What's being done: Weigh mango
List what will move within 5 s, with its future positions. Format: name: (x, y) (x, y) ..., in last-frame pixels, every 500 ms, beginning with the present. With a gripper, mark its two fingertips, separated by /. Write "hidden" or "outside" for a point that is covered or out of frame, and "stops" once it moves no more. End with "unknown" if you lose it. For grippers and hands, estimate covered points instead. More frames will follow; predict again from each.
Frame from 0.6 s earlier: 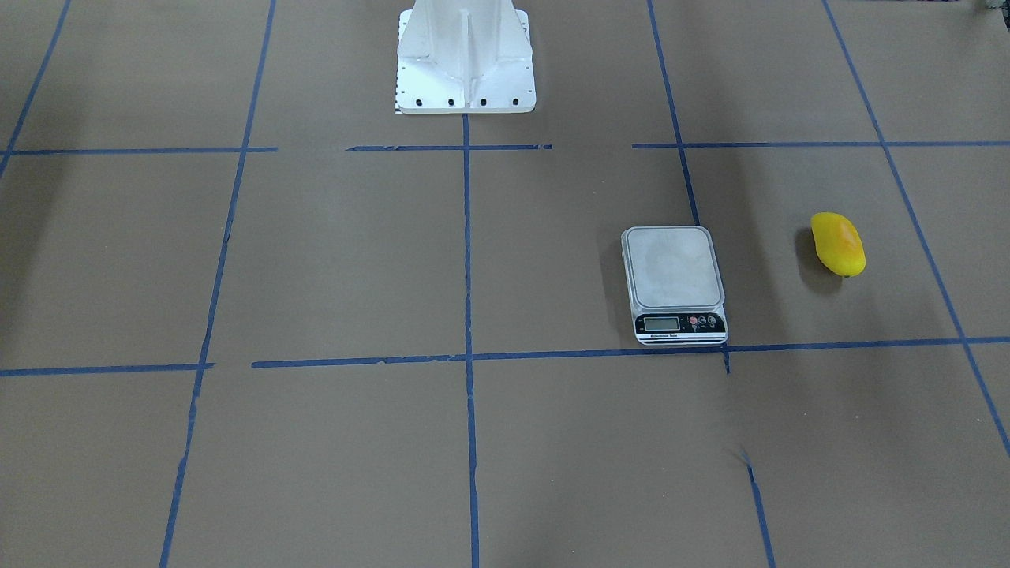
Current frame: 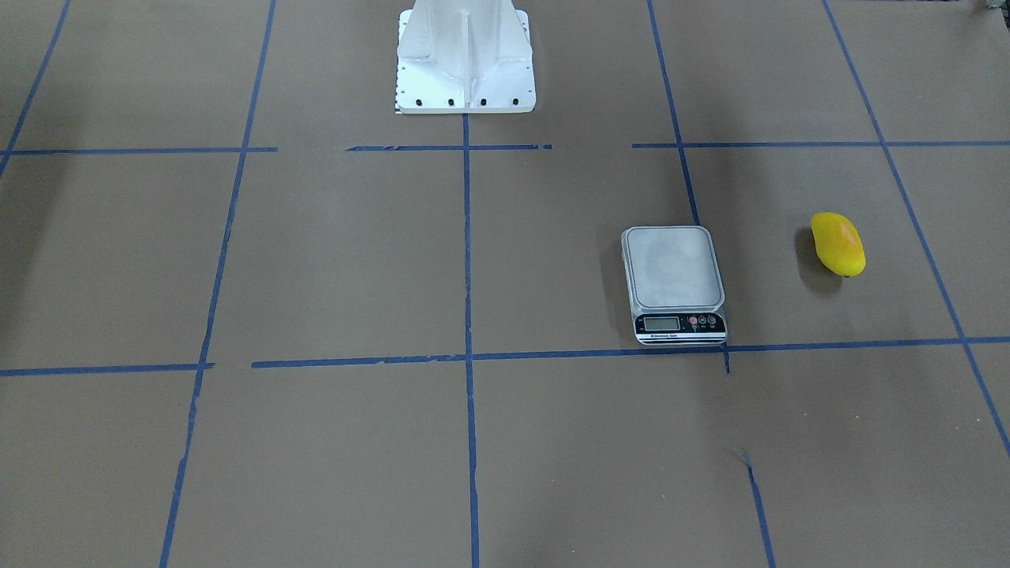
yellow mango: (838, 245) (838, 245) (838, 245) (838, 245) (838, 245) (830, 245) (794, 249) (758, 253) (719, 260) (680, 268) (680, 268)
robot's left gripper: outside outside/(974, 209) (919, 232)/(866, 233) (869, 243)/(819, 243) (848, 241)/(799, 240) (836, 240)/(804, 238) (840, 221)/(805, 220) (759, 245)/(723, 246) (687, 257)/(653, 258) (680, 263)/(647, 263) (722, 263)/(666, 262)

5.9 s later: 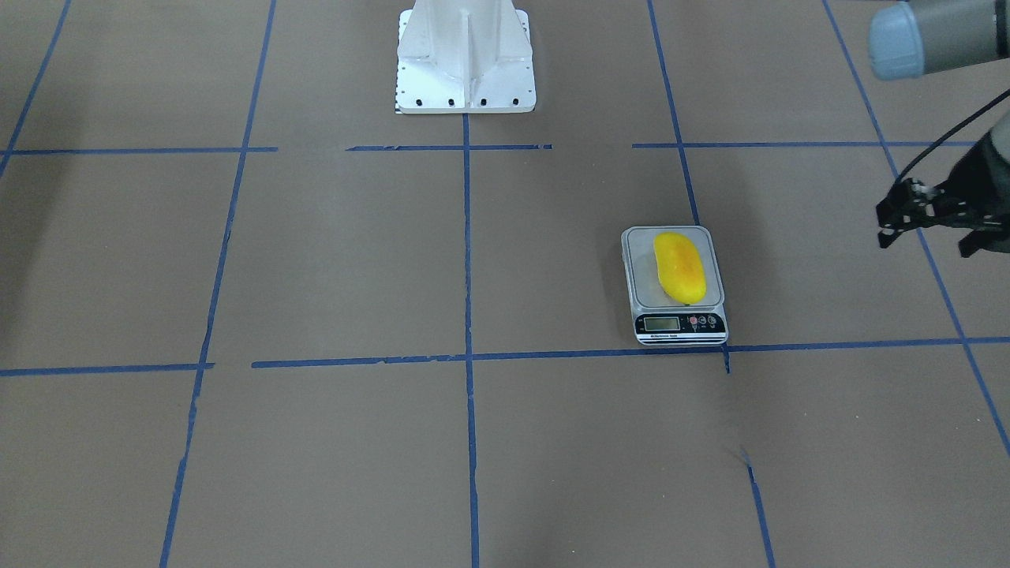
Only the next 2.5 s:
robot's left gripper: outside/(966, 235) outside outside outside outside outside

